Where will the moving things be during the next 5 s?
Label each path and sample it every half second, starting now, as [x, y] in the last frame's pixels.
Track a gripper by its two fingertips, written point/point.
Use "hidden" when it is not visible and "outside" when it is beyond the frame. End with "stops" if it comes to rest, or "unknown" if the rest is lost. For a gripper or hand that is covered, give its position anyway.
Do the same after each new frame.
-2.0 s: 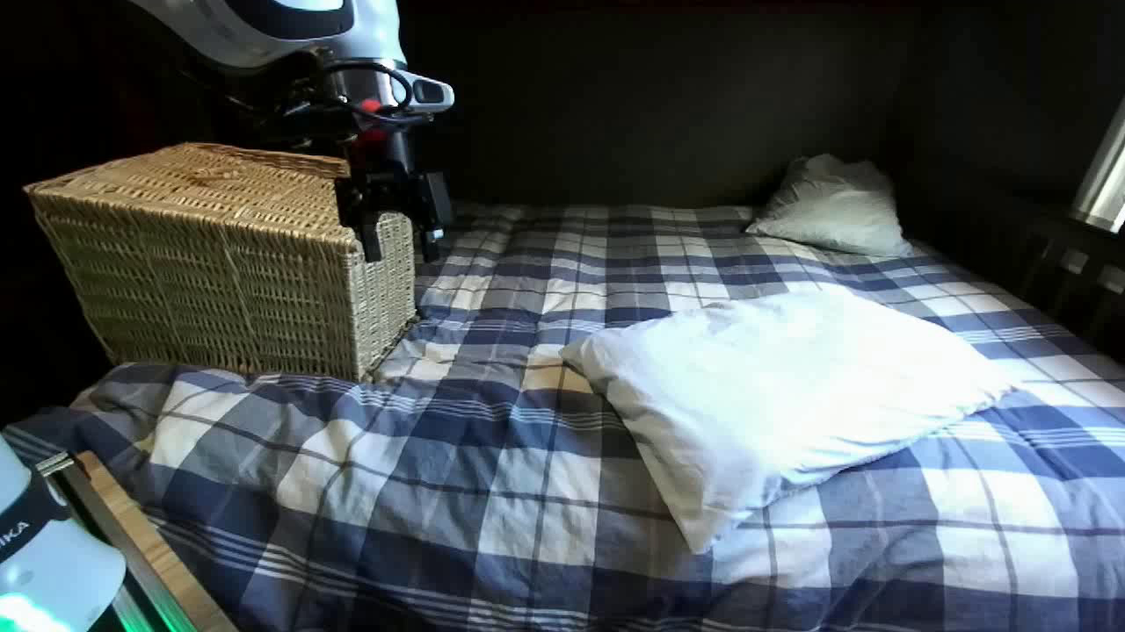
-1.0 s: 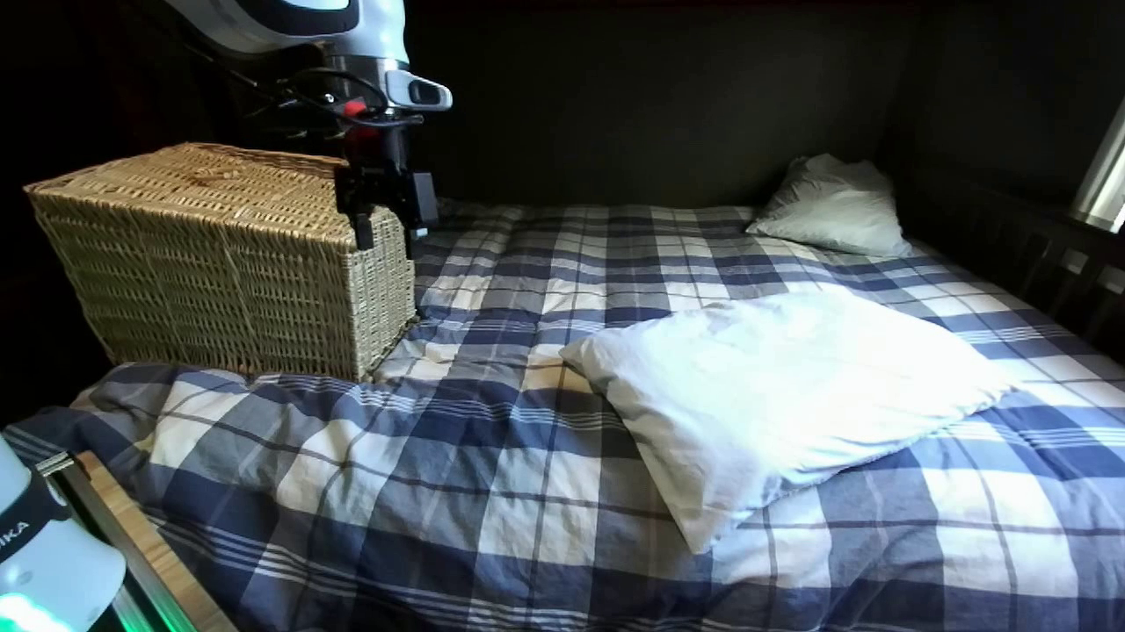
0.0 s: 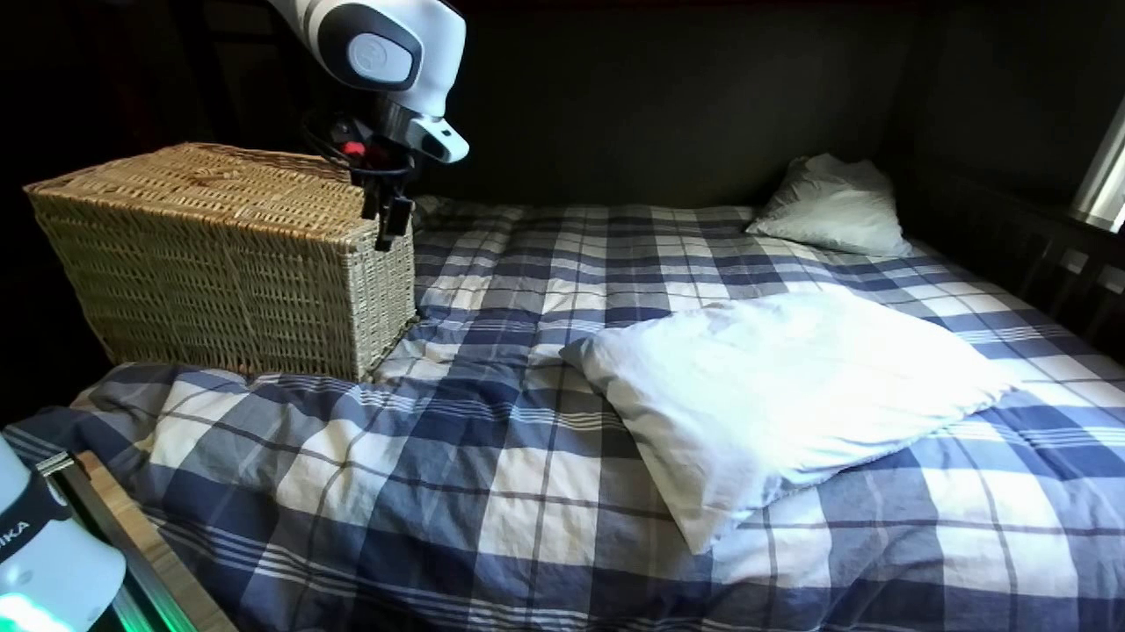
gripper: [381, 252]/[367, 223] [356, 242]/[349, 209] [358, 235]/[370, 203] [376, 262]/[396, 236] [374, 267]/[394, 242] [356, 267]/[377, 242] [352, 266]/[366, 250] [352, 265]/[365, 251] stops

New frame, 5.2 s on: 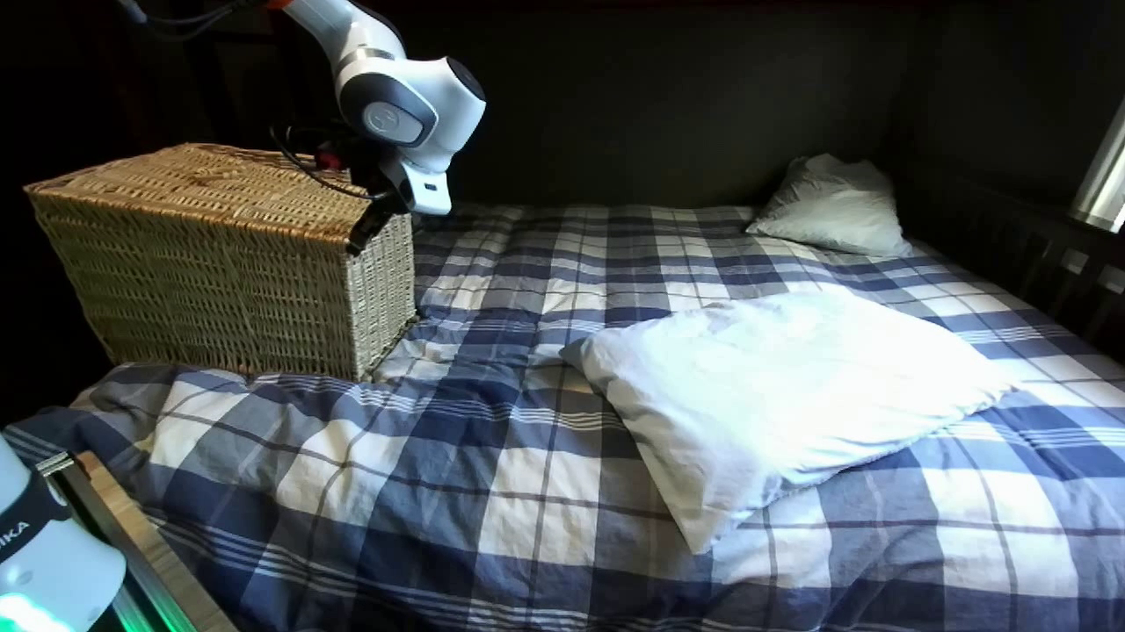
wicker laundry basket: [236, 256] [235, 256] [234, 258] [247, 255] [256, 232] [251, 210] [248, 199] [245, 188] [242, 184] [234, 183] [216, 188]
gripper: [351, 256]/[356, 250] [345, 250]/[350, 244] [331, 222]/[337, 216] [336, 167]/[342, 160] [315, 100]/[322, 95] [270, 43]/[277, 39] [253, 15]/[260, 11] outside outside outside outside

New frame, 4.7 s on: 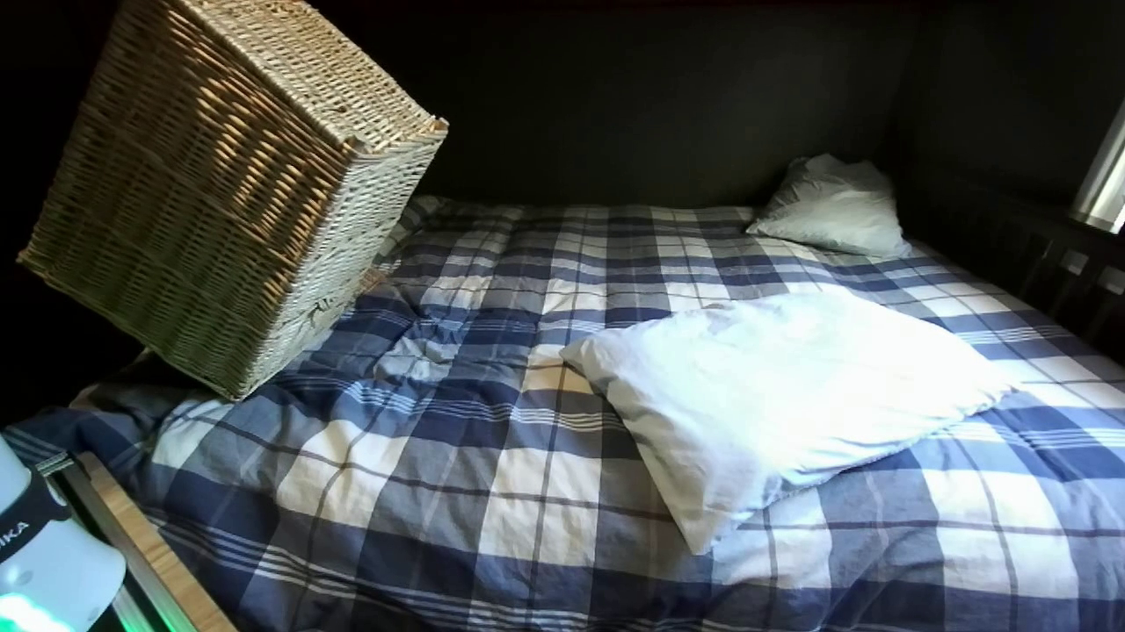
wicker laundry basket: [227, 181] [207, 194] [206, 195] [219, 193] [232, 175] [242, 156] [247, 147] [243, 156] [236, 176] [226, 192] [207, 195]
light blue cloth: hidden hidden hidden hidden hidden [316, 358] [321, 358] [322, 364] [319, 373] [314, 381] [310, 383]

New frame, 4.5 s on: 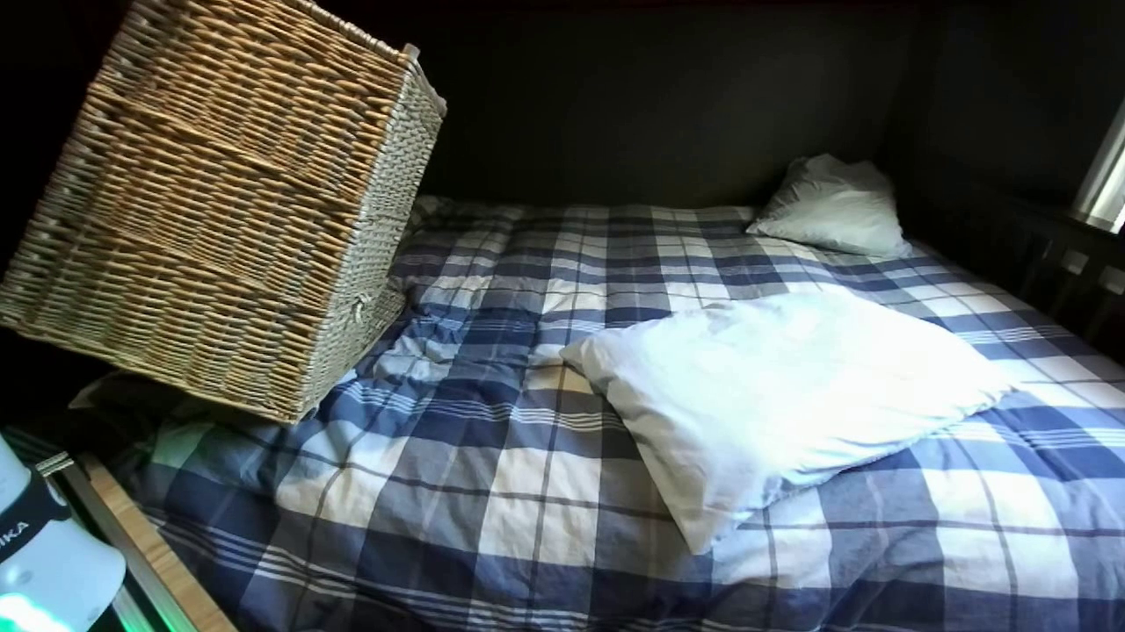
wicker laundry basket: [227, 191] [208, 195] [189, 198] [158, 192] [116, 183] [85, 193] [93, 238] [101, 283] [86, 289] stops
light blue cloth: [315, 381] [310, 383] [306, 385] [295, 388] [262, 401] [214, 430] [213, 458] [211, 486] stops

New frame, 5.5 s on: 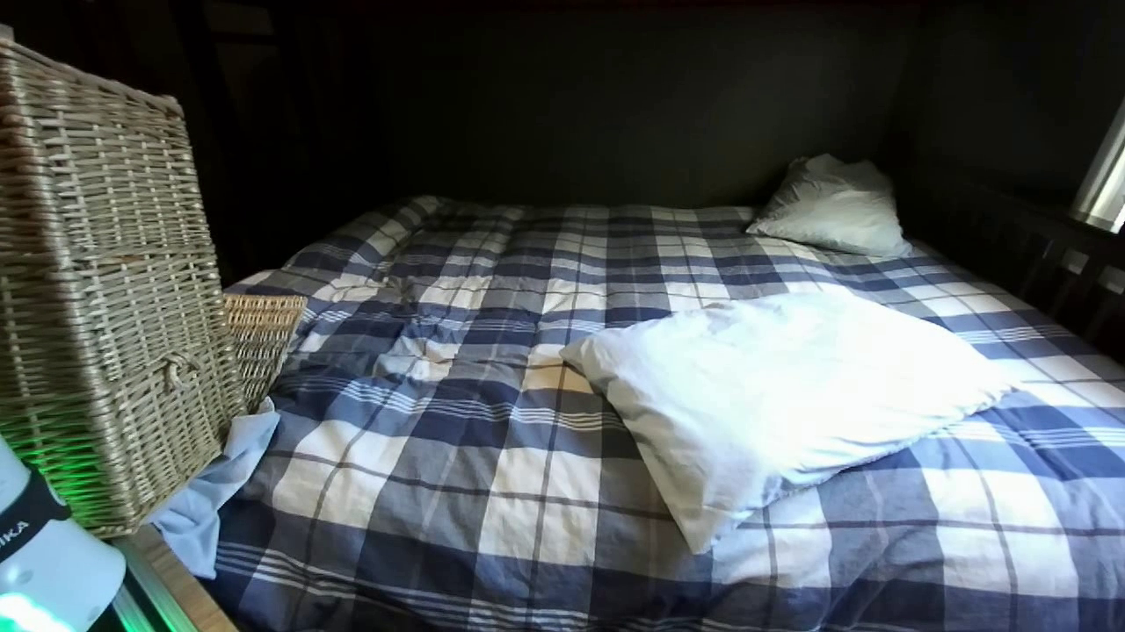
gripper: outside [147, 19]/[106, 17] [209, 88]/[178, 83] [187, 88]/[162, 91] [174, 72]/[153, 79] [196, 86]/[176, 93] [190, 99]/[173, 103] [176, 95]/[162, 100] [171, 90]/[160, 96] [180, 97]/[170, 102] [175, 101]/[170, 103]

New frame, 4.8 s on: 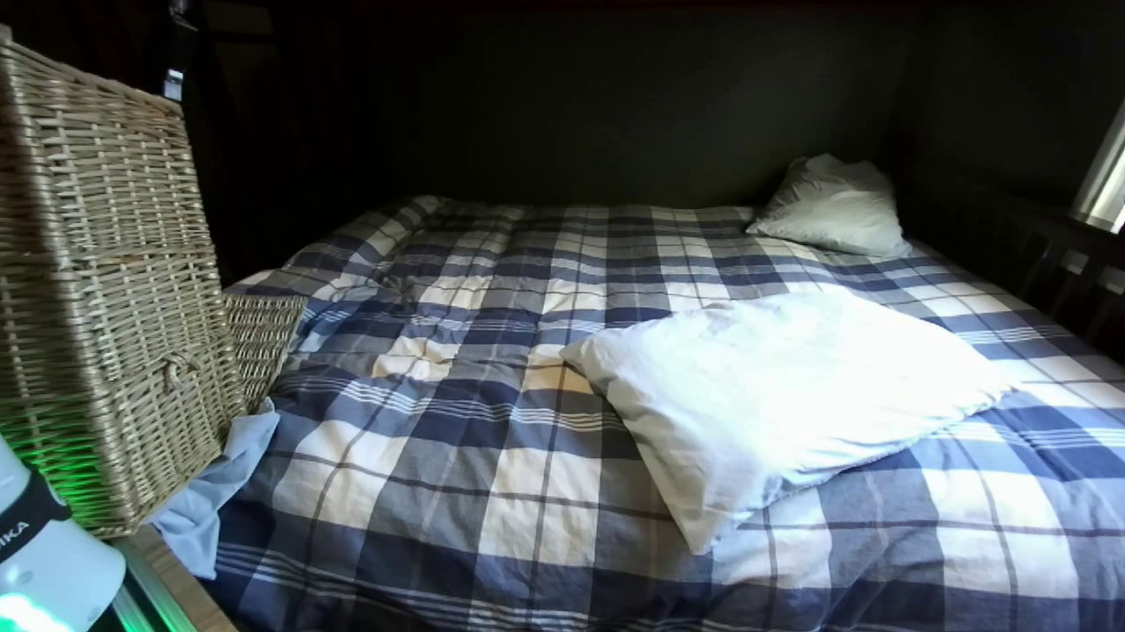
wicker laundry basket: [81, 290] [89, 286] [167, 273] [250, 259] [292, 260] [300, 274] [307, 288] stops
light blue cloth: [207, 486] [207, 486] [216, 499] [226, 512] [230, 520] stops
gripper: [177, 100]/[169, 103] [183, 100]/[178, 102] [274, 73]/[269, 74] [389, 50]/[383, 49] [457, 43]/[449, 40] [461, 41]/[446, 35] outside [227, 20]/[189, 27] [212, 7]/[175, 37] [130, 8]/[74, 51] [208, 80]/[140, 121]

